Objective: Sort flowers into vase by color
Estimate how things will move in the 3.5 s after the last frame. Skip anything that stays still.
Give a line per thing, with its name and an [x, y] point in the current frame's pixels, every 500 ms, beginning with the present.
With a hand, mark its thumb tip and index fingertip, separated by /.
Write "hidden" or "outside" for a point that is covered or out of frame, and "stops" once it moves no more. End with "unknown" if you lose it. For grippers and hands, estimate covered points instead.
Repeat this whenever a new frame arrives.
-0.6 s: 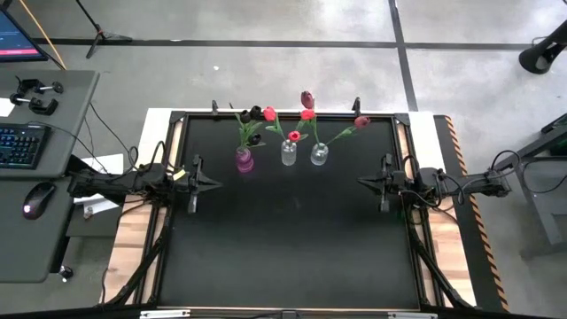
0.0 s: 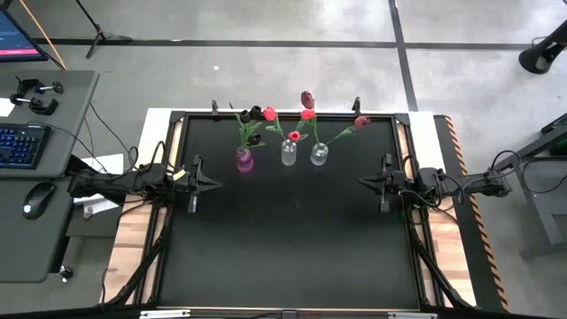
human hand: outside outside outside outside [0, 282]/[3, 269] [13, 217]/[28, 203] [19, 200]/[34, 188] [20, 199]/[34, 188]

